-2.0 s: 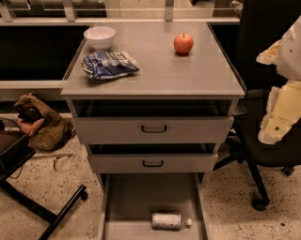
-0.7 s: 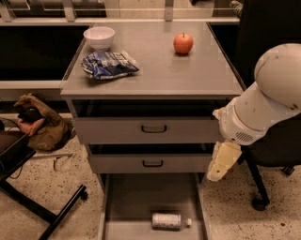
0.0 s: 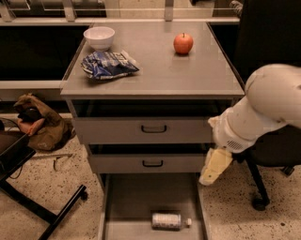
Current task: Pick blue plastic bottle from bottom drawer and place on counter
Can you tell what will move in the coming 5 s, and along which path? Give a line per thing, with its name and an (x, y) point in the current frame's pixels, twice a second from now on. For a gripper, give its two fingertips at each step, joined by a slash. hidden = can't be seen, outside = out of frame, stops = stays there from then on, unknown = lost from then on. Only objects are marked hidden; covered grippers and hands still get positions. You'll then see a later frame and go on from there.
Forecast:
white gripper with yellow fingers: (203, 182)/(209, 121) (189, 196)/(198, 141) (182, 200)/(194, 149) (180, 203)/(192, 153) (173, 212)/(184, 165) (170, 217)/(180, 175) (168, 219)/(179, 179) (164, 225)/(177, 185) (161, 228)/(175, 191) (160, 233)/(172, 198) (160, 234)/(172, 199)

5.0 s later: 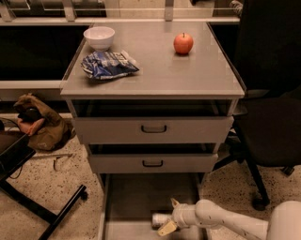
plastic bottle with blue and white label: (170, 221) (168, 223) (166, 224) (166, 223) (167, 214) (170, 204) (175, 191) (177, 186) (179, 180) (180, 173) (181, 165)
white gripper with yellow fingers: (160, 234)/(172, 199) (158, 233)/(167, 204) (155, 232)/(163, 209) (155, 228)/(161, 210) (157, 218)/(164, 202) (161, 207)/(167, 191) (166, 194)/(171, 177) (167, 190)/(172, 172) (168, 185)/(173, 166) (166, 179)/(172, 158) (167, 171)/(172, 149)

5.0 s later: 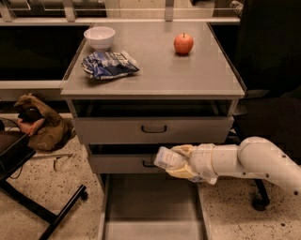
plastic bottle with blue and white label: (181, 165) (187, 136) (194, 108) (195, 104) (190, 93) (181, 70) (166, 37) (160, 34) (160, 49) (164, 61) (168, 71)
white gripper with yellow fingers: (167, 171)/(172, 149) (172, 144)/(178, 119) (178, 118)/(185, 89) (178, 114)/(185, 84) (174, 104)/(181, 74) (166, 84)/(173, 52) (154, 52)/(159, 18) (146, 49)/(147, 18) (150, 63)/(146, 36) (155, 73)/(149, 49) (158, 81)/(152, 59)

